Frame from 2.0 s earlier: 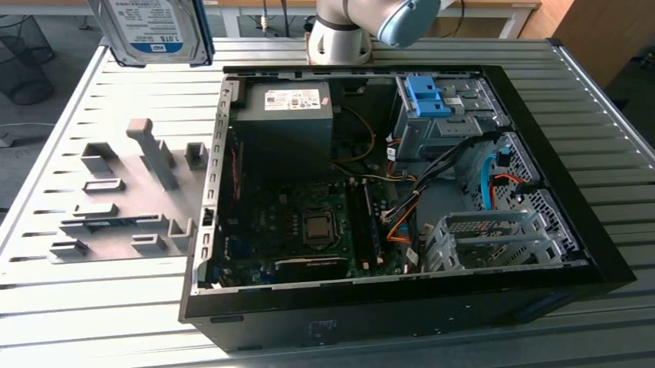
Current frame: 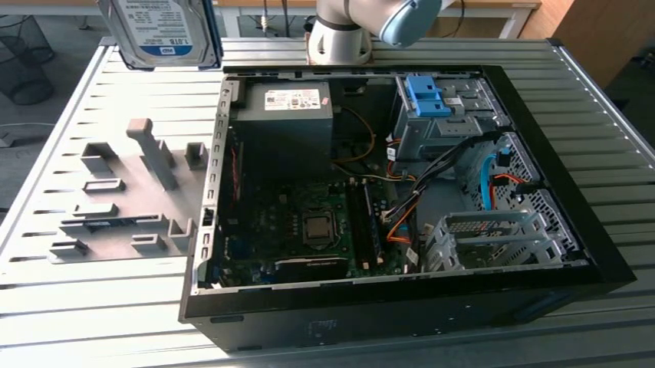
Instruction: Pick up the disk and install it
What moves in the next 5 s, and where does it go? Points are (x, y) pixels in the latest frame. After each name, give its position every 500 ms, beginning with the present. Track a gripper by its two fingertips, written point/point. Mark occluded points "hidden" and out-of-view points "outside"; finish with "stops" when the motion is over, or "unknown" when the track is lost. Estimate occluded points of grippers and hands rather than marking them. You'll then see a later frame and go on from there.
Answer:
hard disk in blue caddy: (157, 3) (159, 3) (161, 4) (164, 4) (166, 5) (165, 8) (165, 10) (166, 12) (172, 12) (178, 12) (185, 11)

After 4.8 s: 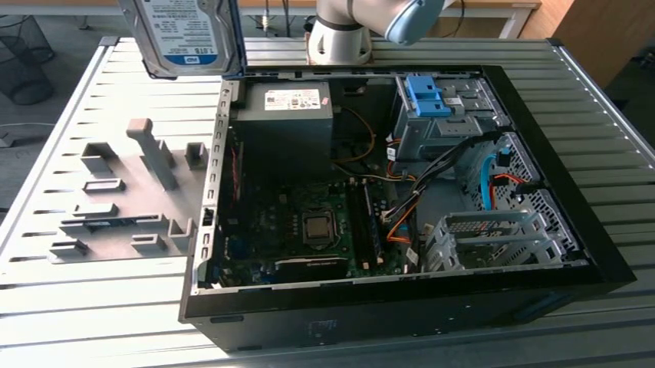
hard disk in blue caddy: (182, 11) (189, 11) (194, 12) (195, 15) (197, 18) (198, 21) (200, 24) (205, 24) (210, 24) stops

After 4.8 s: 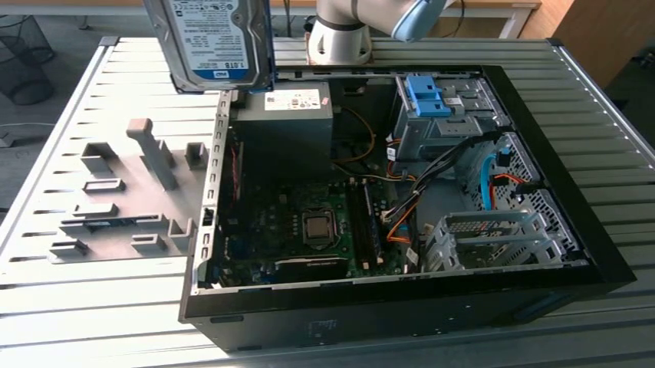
hard disk in blue caddy: (214, 24) (215, 24) (216, 24) (218, 24) (219, 24) (221, 24) (225, 24) (230, 24) (234, 24) stops

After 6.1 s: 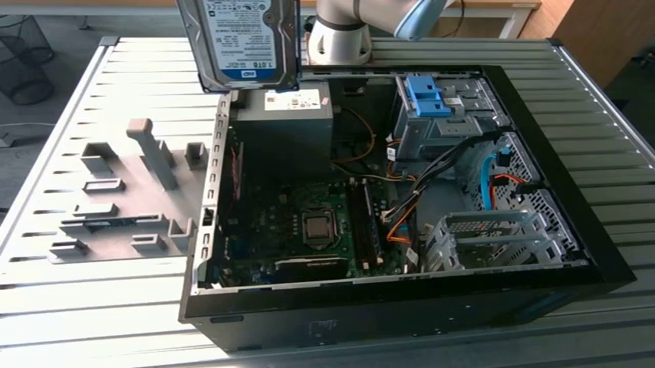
hard disk in blue caddy: (244, 24) (245, 24) (247, 24) (249, 24) (251, 24) (256, 24) (260, 24) (262, 24) (263, 24) (266, 24) (269, 24)

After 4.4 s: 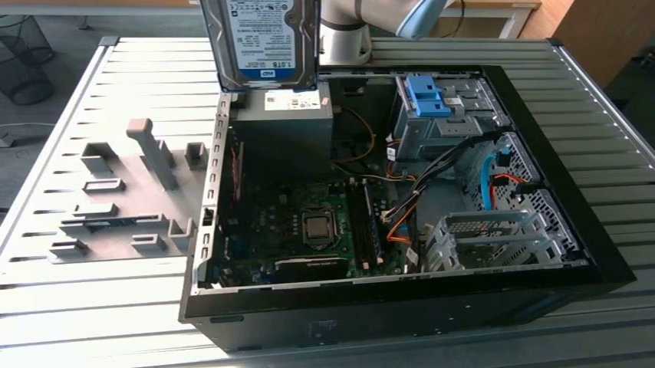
hard disk in blue caddy: (265, 24) (268, 24) (271, 24) (274, 24) (277, 24) (283, 24) (288, 24) (292, 24) (293, 28) (295, 33) (304, 34)
gripper: outside outside outside outside outside outside outside outside outside/(259, 3) outside/(259, 9) outside/(259, 11)

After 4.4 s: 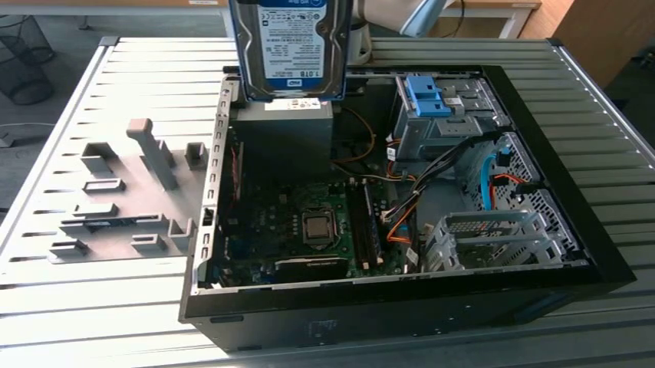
hard disk in blue caddy: (294, 33) (302, 33) (311, 34) (319, 35) (327, 36) (343, 36) (352, 38) (355, 39) stops
gripper: outside/(259, 8) outside/(259, 11) outside/(262, 12) outside/(275, 12) outside/(297, 11) outside/(315, 11) outside/(324, 13) stops

